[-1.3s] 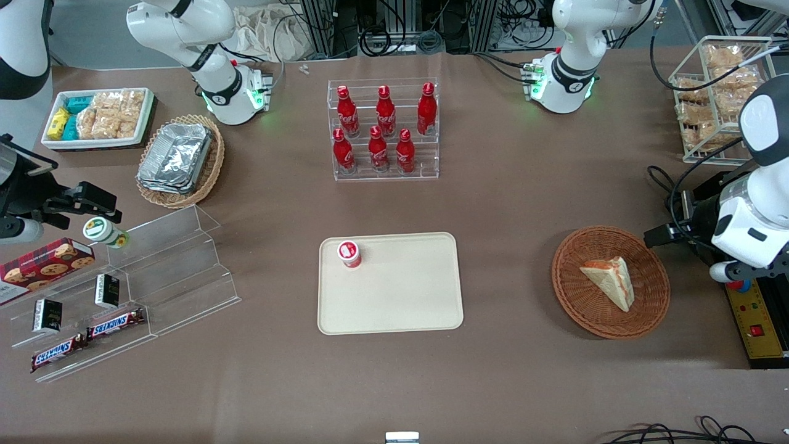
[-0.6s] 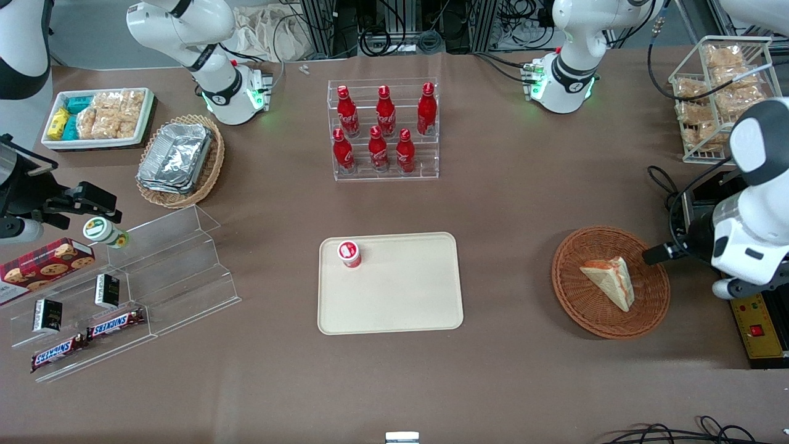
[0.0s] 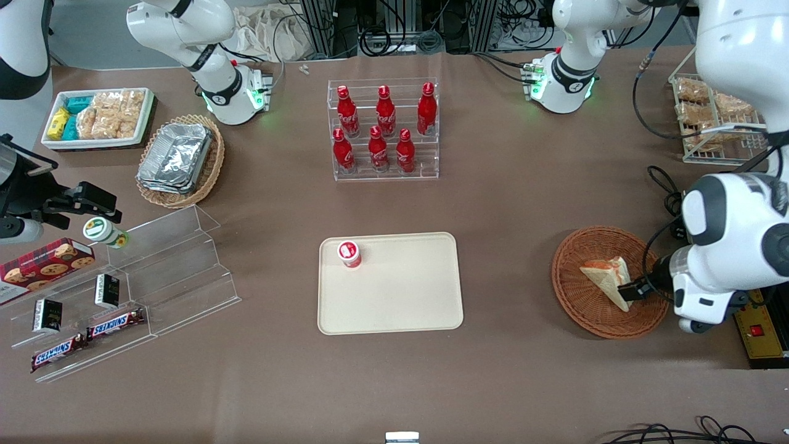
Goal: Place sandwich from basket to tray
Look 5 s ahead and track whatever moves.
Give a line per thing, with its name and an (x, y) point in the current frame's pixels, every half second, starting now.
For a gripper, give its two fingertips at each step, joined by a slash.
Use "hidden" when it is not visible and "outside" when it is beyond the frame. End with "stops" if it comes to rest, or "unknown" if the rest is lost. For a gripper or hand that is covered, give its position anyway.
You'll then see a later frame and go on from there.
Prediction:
triangular sandwich: (611, 281) (611, 281) (611, 281) (612, 280) (616, 277) (626, 272) (598, 271) (548, 274) hidden hidden hidden
gripper: (624, 293)/(654, 273) (609, 289)/(637, 270) (602, 285)/(629, 266) (610, 282)/(630, 267) (616, 278)/(624, 272) (627, 268)/(632, 264) (637, 271)/(642, 267) (553, 271)/(560, 269) (469, 281)/(476, 280) (448, 274)/(454, 273) (437, 267)/(445, 266)

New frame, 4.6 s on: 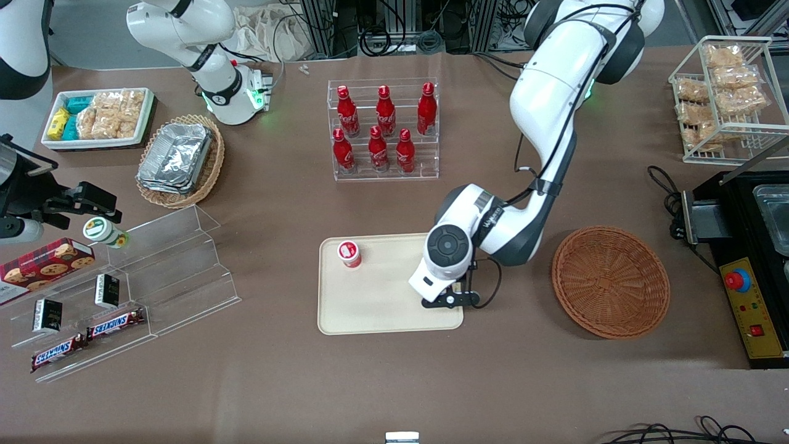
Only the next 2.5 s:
gripper: (445, 272)/(451, 272) (437, 267)/(445, 266) (427, 271)/(456, 267) (451, 281)/(489, 273) (540, 257)/(582, 245) (629, 227)/(672, 218)

